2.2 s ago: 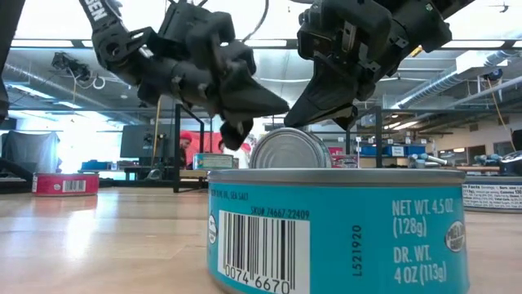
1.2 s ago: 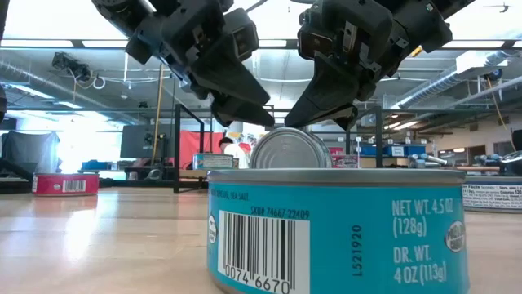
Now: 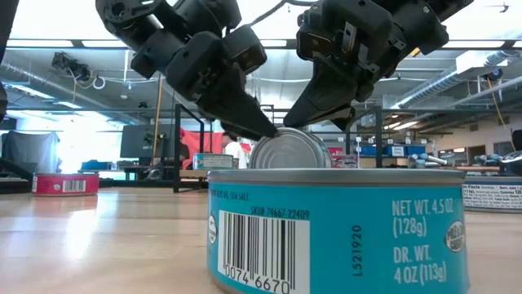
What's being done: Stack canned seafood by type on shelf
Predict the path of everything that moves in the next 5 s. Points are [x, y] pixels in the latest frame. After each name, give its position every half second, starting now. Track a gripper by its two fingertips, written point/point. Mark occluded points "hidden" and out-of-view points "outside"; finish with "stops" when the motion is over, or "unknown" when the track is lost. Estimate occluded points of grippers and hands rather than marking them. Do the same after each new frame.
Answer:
teal seafood can: [290, 166] [288, 166] [285, 156] [282, 144] [259, 145] [235, 147] [221, 148] [221, 149] [221, 151] stops
robot's left gripper: [281, 143]/[274, 132] [295, 147]/[290, 137] [283, 155]/[277, 151] [276, 133]/[273, 130] [244, 84]/[246, 89] [223, 124]/[224, 132] [220, 133]/[221, 141] [220, 134]/[221, 142] [219, 136]/[220, 145] stops
robot's right gripper: [289, 131]/[289, 132] [287, 129]/[287, 130] [287, 129]/[287, 129] [309, 86]/[309, 87] [337, 66]/[337, 67] [340, 72]/[340, 73] stops

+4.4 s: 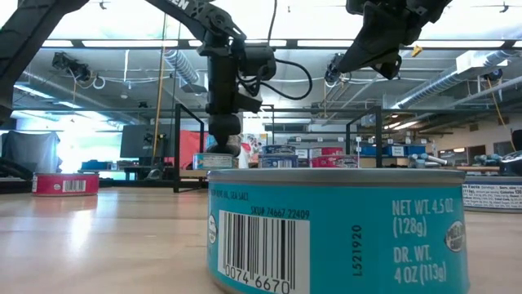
teal seafood can: [223, 154] [221, 154] [217, 154] [186, 164] [146, 182] stops
robot's left gripper: [222, 137]/[223, 148] [218, 137]/[219, 148] [218, 141]/[218, 143] [218, 142]/[218, 142] [235, 133]/[235, 133] [238, 130]/[238, 130] [234, 148]/[234, 148] [227, 157]/[227, 157] [234, 158]/[234, 158] [230, 133]/[230, 133] [223, 150]/[223, 150]
robot's right gripper: [341, 71]/[341, 71] [341, 71]/[341, 71] [341, 71]/[341, 71] [341, 70]/[341, 71] [344, 65]/[344, 66] [364, 9]/[364, 11] [361, 9]/[361, 10] stops

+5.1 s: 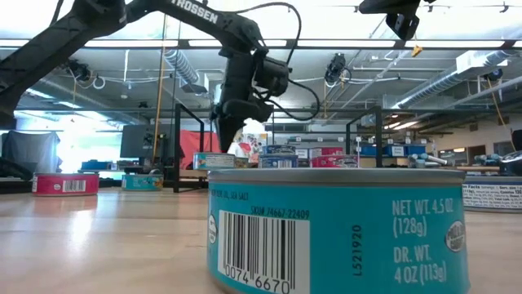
teal can with white label: [214, 162] [222, 162] [227, 162] [223, 162] [228, 162] stops
robot's left gripper: [223, 154]/[223, 154] [241, 156]/[241, 156] [239, 148]/[239, 148] [228, 157]/[228, 157] [236, 126]/[236, 126] [206, 70]/[206, 70] [148, 116]/[148, 116] [146, 152]/[146, 152] [137, 177]/[137, 177] [123, 182]/[123, 182] [119, 181]/[119, 181]

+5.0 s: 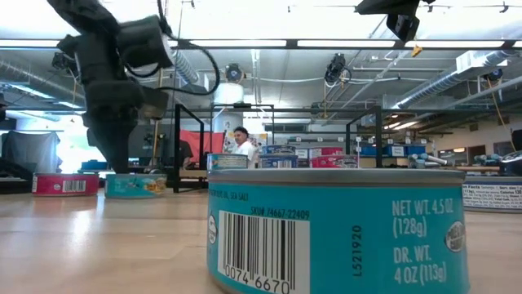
teal seafood can: [135, 186] hidden hidden hidden hidden hidden [266, 158] [263, 162] [259, 165] [253, 165] [246, 163]
robot's left gripper: [119, 181]/[119, 181] [197, 180]/[197, 180] [287, 124]/[287, 124] [252, 110]/[252, 110] [236, 138]/[236, 138] [246, 173]/[246, 173] [266, 184]/[266, 184] [262, 185]/[262, 185] stops
robot's right gripper: [359, 12]/[358, 13] [362, 9]/[361, 10] [365, 5]/[365, 6] [342, 12]/[342, 13] [304, 86]/[304, 87] [292, 182]/[292, 182] [280, 175]/[280, 175] [279, 132]/[280, 132] [286, 108]/[288, 114] [260, 110]/[263, 125] [253, 146]/[254, 153]

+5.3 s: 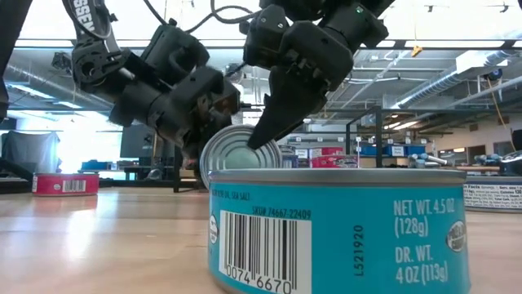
teal seafood can: [241, 163] [249, 125] [255, 94] [247, 106] [232, 129] [230, 140] [232, 144] [232, 150] stops
robot's left gripper: [263, 171]/[263, 171] [235, 110]/[235, 110] [210, 104]/[210, 104] [212, 101]/[212, 101] [211, 104]/[211, 104] [211, 104]/[211, 104] [210, 103]/[210, 103] [209, 102]/[209, 102] [214, 91]/[214, 91] [215, 82]/[215, 82] [208, 88]/[208, 88]
robot's right gripper: [254, 146]/[253, 151] [266, 102]/[265, 108] [261, 83]/[264, 82] [252, 102]/[253, 96] [228, 129]/[229, 123] [234, 138]/[235, 132] [238, 145]/[238, 137] [241, 142]/[240, 134] [226, 97]/[226, 97] [244, 83]/[244, 83] [349, 42]/[349, 42]

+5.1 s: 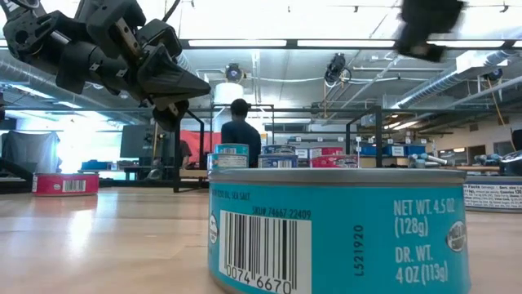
dark blue can with white label: [501, 194] [501, 194] [501, 194] [440, 192] hidden hidden hidden [336, 154] [338, 141] [363, 168] [359, 168]
robot's left gripper: [208, 88]/[208, 88] [206, 97]/[206, 97] [206, 98]/[206, 97] [209, 100]/[209, 100] [207, 106]/[207, 106] [206, 110]/[206, 110] [206, 110]/[206, 110] [207, 110]/[207, 110] [210, 102]/[210, 102] stops
robot's right gripper: [394, 47]/[394, 47] [452, 116]/[452, 122] [462, 179]/[463, 181] [427, 183]/[428, 184] [378, 155]/[378, 157] [404, 191]/[398, 188] [387, 179]/[387, 179] [334, 125]/[334, 126] [334, 104]/[334, 104] [340, 128]/[341, 130] [319, 111]/[328, 134]

